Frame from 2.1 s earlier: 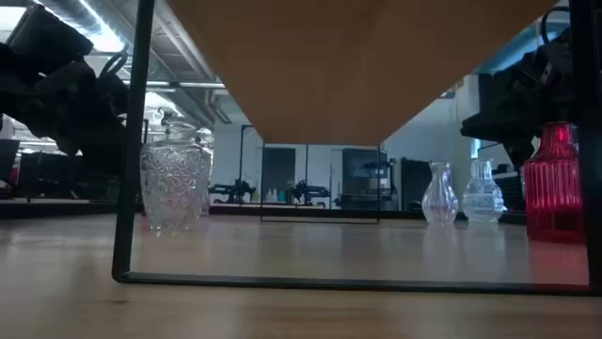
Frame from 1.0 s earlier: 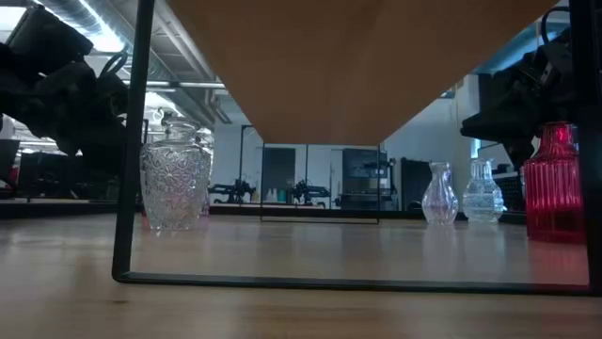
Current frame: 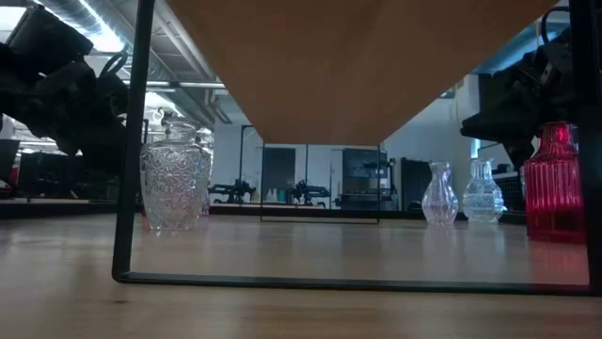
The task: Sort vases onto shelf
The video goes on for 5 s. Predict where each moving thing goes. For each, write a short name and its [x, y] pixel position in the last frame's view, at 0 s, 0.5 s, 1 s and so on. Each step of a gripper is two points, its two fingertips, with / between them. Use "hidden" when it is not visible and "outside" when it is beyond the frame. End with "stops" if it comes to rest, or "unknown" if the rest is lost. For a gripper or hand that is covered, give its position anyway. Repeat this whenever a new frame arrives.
left gripper: [137, 153]/[139, 146] [137, 153]/[139, 146] [137, 153]/[139, 146] [141, 152]/[143, 145] [154, 144]/[156, 136] [163, 134]/[162, 126] [168, 104]/[175, 102] [173, 70]/[190, 75] [173, 84]/[193, 80] [166, 121]/[187, 106] [159, 136]/[179, 127]
right gripper: [460, 132]/[462, 122] [460, 132]/[462, 122] [460, 132]/[462, 122] [459, 130]/[462, 121] [457, 122]/[459, 112] [455, 114]/[454, 104] outside outside outside outside outside

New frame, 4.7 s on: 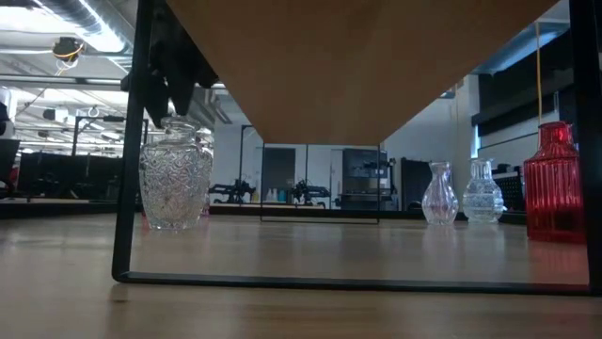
clear floral-patterned glass vase: [176, 175] [174, 175] [165, 140] hidden hidden hidden hidden hidden hidden hidden hidden
left gripper: [161, 129]/[182, 117] [157, 140]/[176, 134] [162, 105]/[171, 96] outside outside outside outside outside outside outside [215, 103]/[225, 99]

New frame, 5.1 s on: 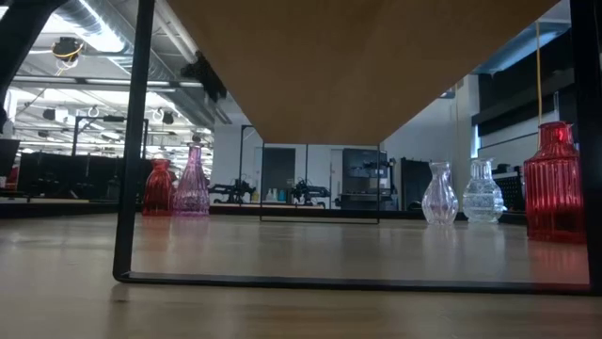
pink tapered glass vase: [192, 184] [192, 184] [191, 184] [187, 177] [186, 144] [177, 45] hidden hidden hidden hidden hidden
left gripper: [215, 103]/[225, 99] [182, 131]/[194, 129] [183, 145]/[194, 143] [183, 145]/[193, 143] [183, 109]/[192, 106] outside outside outside outside outside outside

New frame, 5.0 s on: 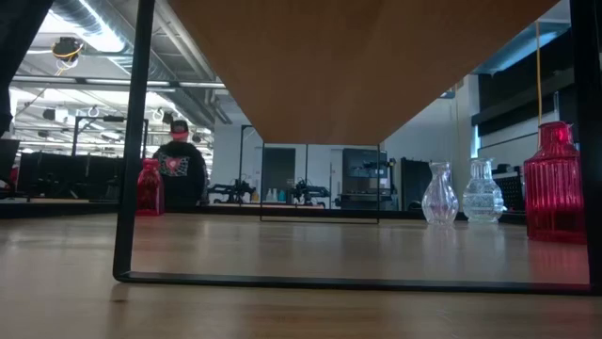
left gripper: outside outside outside outside outside [182, 59]/[185, 56] [169, 97]/[164, 95] [152, 144]/[138, 144] [159, 155]/[143, 156] [155, 160]/[146, 160] [153, 164]/[148, 163]

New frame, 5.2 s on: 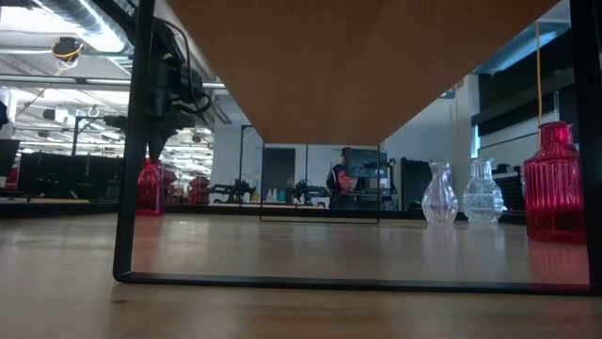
red tapered glass vase: [148, 188] [139, 183] [127, 161] [102, 73] [139, 1] hidden hidden hidden hidden hidden hidden
left gripper: [154, 165]/[150, 164] [146, 157]/[142, 156] [140, 151]/[136, 150] outside outside outside outside outside outside outside outside

